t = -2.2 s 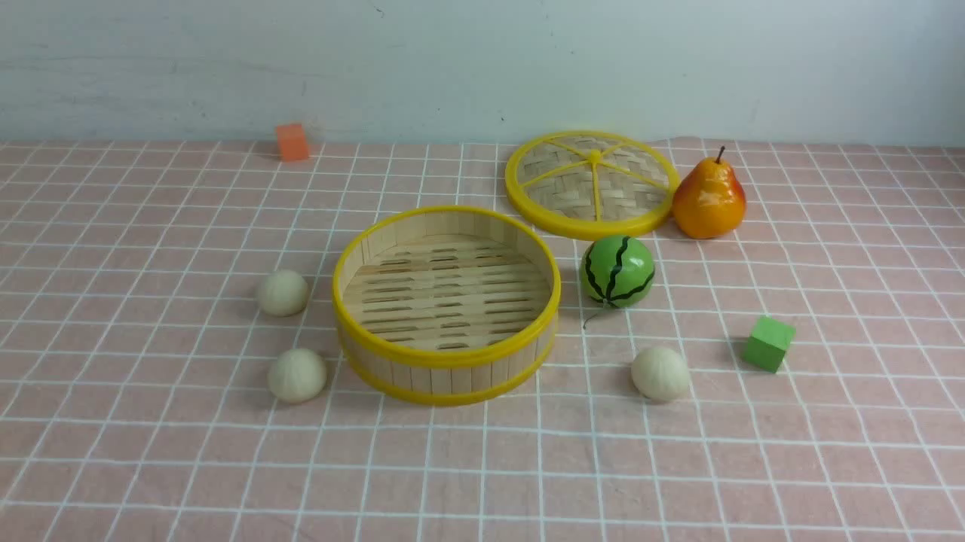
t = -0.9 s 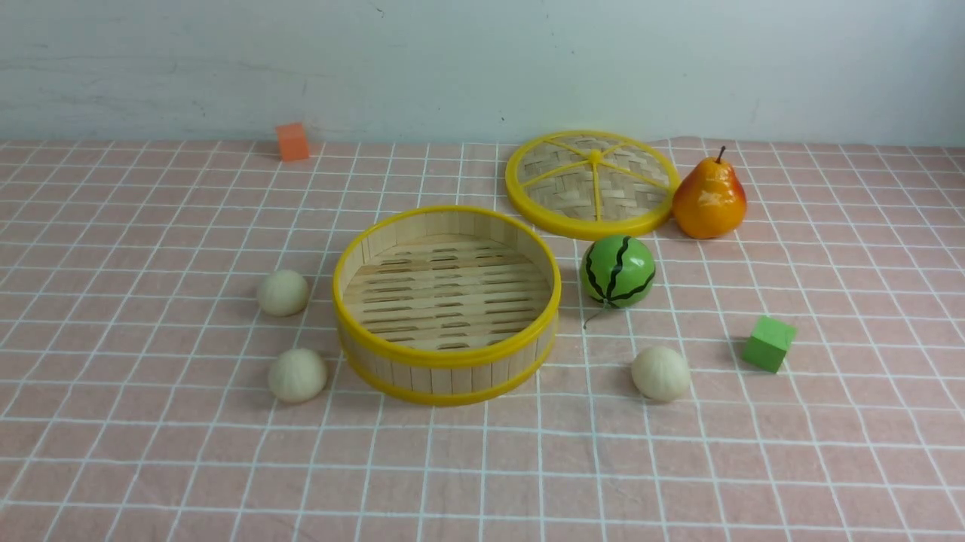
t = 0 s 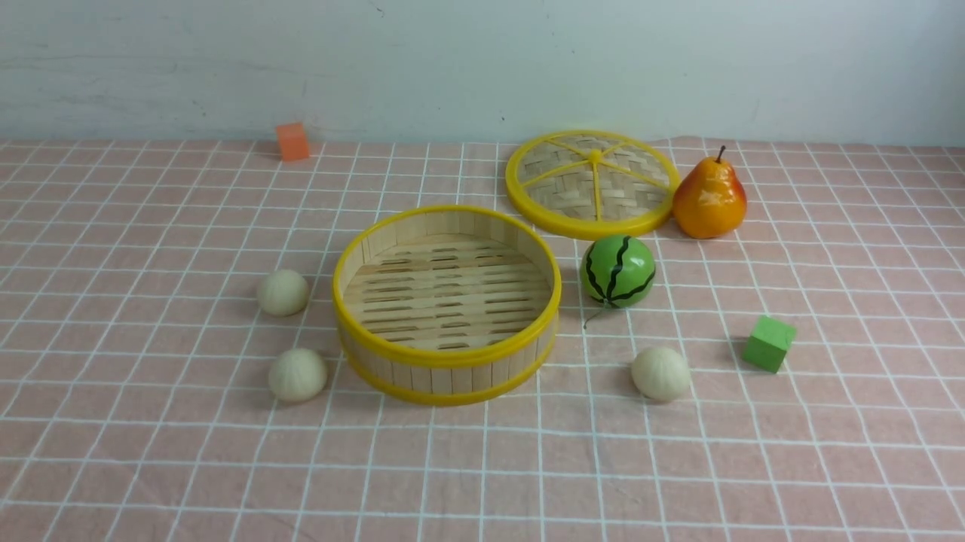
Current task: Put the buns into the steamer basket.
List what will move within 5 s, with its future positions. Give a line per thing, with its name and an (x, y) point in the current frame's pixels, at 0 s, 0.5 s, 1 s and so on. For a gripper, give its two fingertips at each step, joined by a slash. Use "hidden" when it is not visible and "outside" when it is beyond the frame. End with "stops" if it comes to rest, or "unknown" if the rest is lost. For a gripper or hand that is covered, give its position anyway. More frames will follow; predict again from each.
white bun: (282, 292) (282, 292) (282, 292) (281, 287) (279, 275) (302, 274) (364, 289) (393, 295) stops
white bun: (297, 375) (297, 375) (297, 375) (297, 375) (297, 375) (297, 375) (297, 375) (297, 375) (297, 375) (339, 321) (409, 230)
robot's left gripper: outside (21, 217)/(21, 217) (202, 252)/(204, 252) (258, 266)/(315, 265) (275, 303)/(302, 301) (292, 223)/(294, 223) (386, 297)/(402, 300) (321, 212)/(391, 222) (254, 362)/(315, 365) (286, 376)/(316, 377) (413, 223)/(415, 223)
robot's right gripper: outside outside (885, 460)/(886, 459) (873, 451)/(876, 450) (866, 445)/(871, 444) (863, 441)/(870, 440) (861, 439)/(868, 437) stops

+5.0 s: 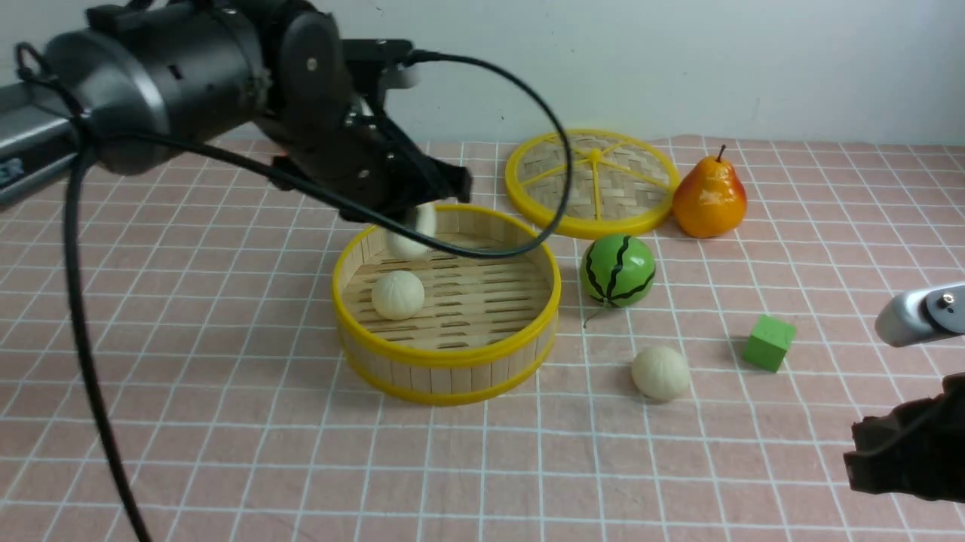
white bun: (409, 230) (449, 304) (454, 294) stops
white bun: (660, 373) (660, 373) (660, 373) (660, 373) (658, 375) (618, 357) (524, 308) (508, 293) stops
robot's left gripper: (413, 223)/(415, 223) (450, 301)/(471, 302) (443, 267)/(495, 267) (309, 140)/(358, 145) (27, 331)/(62, 335) outside (26, 465)/(59, 466) (21, 471)/(55, 471) stops
robot's right gripper: (856, 439)/(864, 437) (855, 439)/(865, 437) (852, 442)/(862, 440) (749, 402)/(783, 395) (652, 360)/(699, 348) (661, 339)/(664, 338) (503, 273)/(506, 273) (492, 286)/(520, 275) (527, 107)/(565, 89) outside (927, 491)/(930, 490)

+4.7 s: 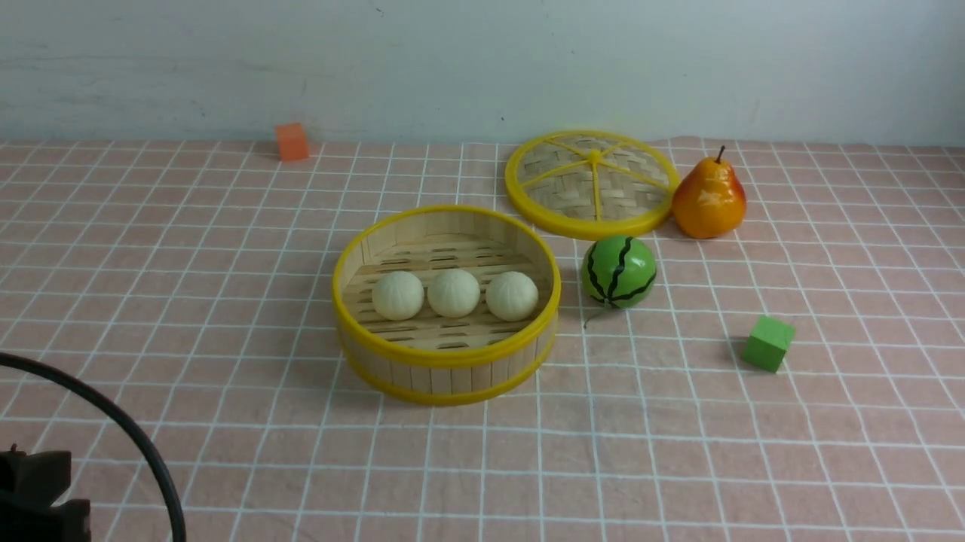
robot's left gripper: (18, 471)/(58, 471) (17, 471)/(58, 471) (16, 471)/(59, 471) (14, 471)/(60, 472) (14, 472)/(61, 472) outside outside outside stops

